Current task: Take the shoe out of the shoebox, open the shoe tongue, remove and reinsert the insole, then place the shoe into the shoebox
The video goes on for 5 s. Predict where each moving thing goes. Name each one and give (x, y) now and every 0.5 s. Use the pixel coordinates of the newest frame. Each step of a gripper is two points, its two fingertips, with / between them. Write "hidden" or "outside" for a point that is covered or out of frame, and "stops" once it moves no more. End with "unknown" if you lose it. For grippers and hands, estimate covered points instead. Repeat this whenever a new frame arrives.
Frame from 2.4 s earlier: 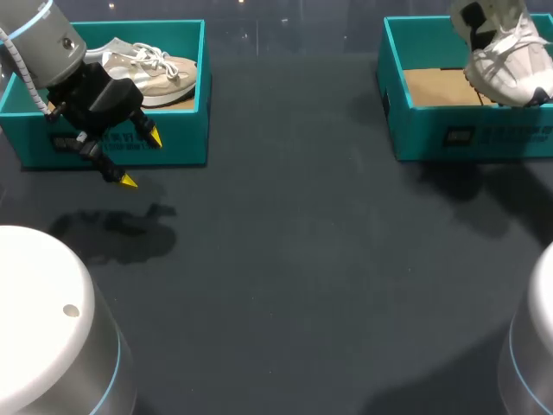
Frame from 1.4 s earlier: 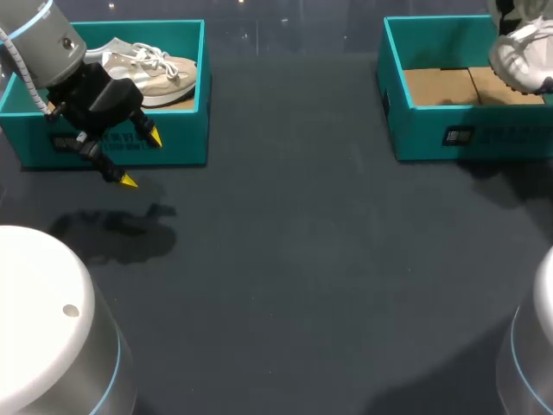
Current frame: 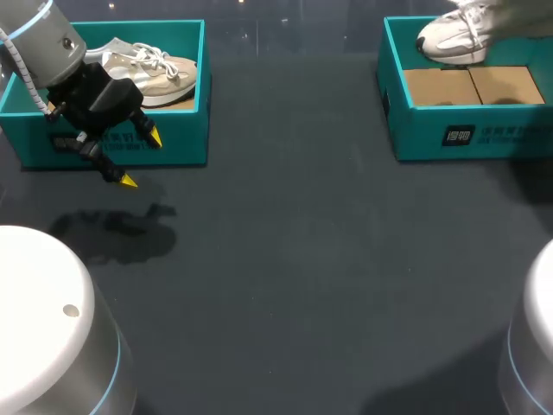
white and beige sneaker: (491, 28) (490, 31) (492, 47) (489, 65) (488, 77) (488, 88) (488, 99) (486, 105) stops
robot's right gripper: outside outside outside outside outside outside outside (549, 109)/outside (547, 114)/outside (541, 114)/outside (534, 108)/outside

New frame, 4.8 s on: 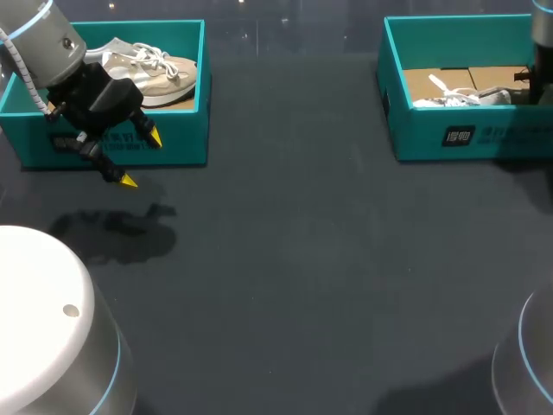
robot's left gripper: (155, 150)/(134, 186) (155, 150)/(134, 186) (155, 150)/(134, 186) (155, 150)/(134, 186) (150, 142)/(125, 179) (99, 80)/(61, 109) (106, 78)/(62, 99) (80, 47)/(35, 58) (74, 34)/(30, 38) (68, 31)/(26, 29) (75, 48)/(35, 46)
robot's right gripper: (539, 113)/outside (525, 92)/outside (520, 68)/outside (514, 67)/outside stops

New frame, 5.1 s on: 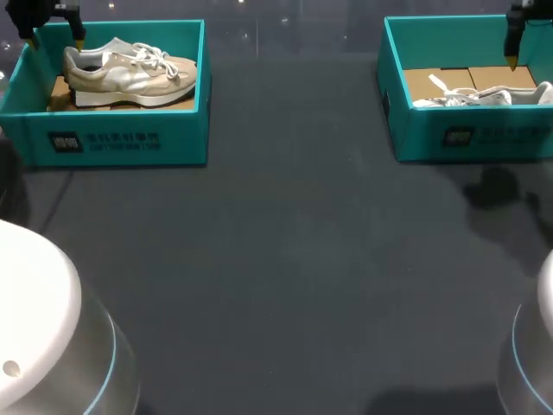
white and beige sneaker: (129, 75) (129, 75) (129, 75) (129, 75) (128, 74) (123, 66) (113, 41) (109, 15) (123, 4) (160, 37) (205, 93)
robot's left gripper: (78, 50)/(39, 48) (85, 59)/(48, 58) (83, 71)/(50, 69) (85, 80)/(56, 79) (76, 83)/(63, 82) (67, 77)/(59, 77) (53, 49)/(45, 49) (41, 14)/(32, 13) (46, 1)/(37, 0) (72, 24)/(61, 23) (111, 87)/(100, 86)

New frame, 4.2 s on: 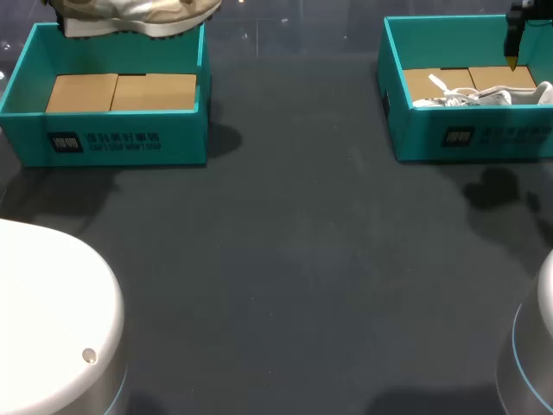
white and beige sneaker: (132, 3) (178, 59) (223, 116) (269, 172) (285, 200) (301, 229) (312, 246) (315, 248) stops
robot's left gripper: (56, 3)/(46, 2) (85, 47)/(74, 45) (133, 115)/(122, 114) (177, 167)/(166, 166) (191, 196)/(181, 195) (212, 227)/(202, 226) (231, 238)/(222, 237) (243, 242)/(229, 239) (252, 213)/(204, 213) (214, 182)/(162, 190) (191, 179)/(142, 198)

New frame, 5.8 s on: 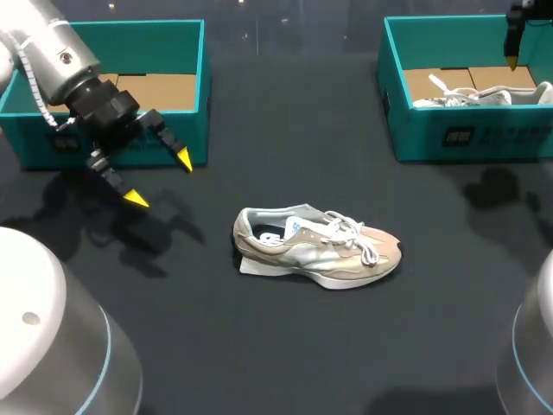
robot's left gripper: (187, 175)/(149, 207) (181, 177)/(152, 212) (183, 180)/(165, 215) (176, 198)/(164, 232) (178, 212)/(168, 248) (192, 215)/(184, 250) (195, 214)/(188, 250) (208, 213)/(202, 249) (221, 218)/(217, 254) (236, 222)/(232, 258) (247, 226)/(242, 262)

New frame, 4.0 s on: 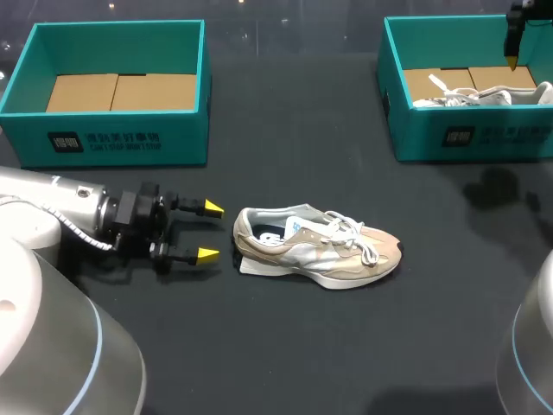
robot's left gripper: (221, 218)/(217, 254) (236, 222)/(232, 258) (247, 226)/(242, 262) (260, 228)/(254, 264) (268, 230)/(261, 266) (276, 231)/(268, 268) stops
robot's right gripper: (513, 69)/outside (513, 69)/outside (513, 69)/outside (513, 69)/outside (513, 69)/outside (513, 69)/outside (513, 69)/outside (513, 69)/outside (513, 69)/outside (466, 88)/(523, 87) (421, 119)/(477, 119)

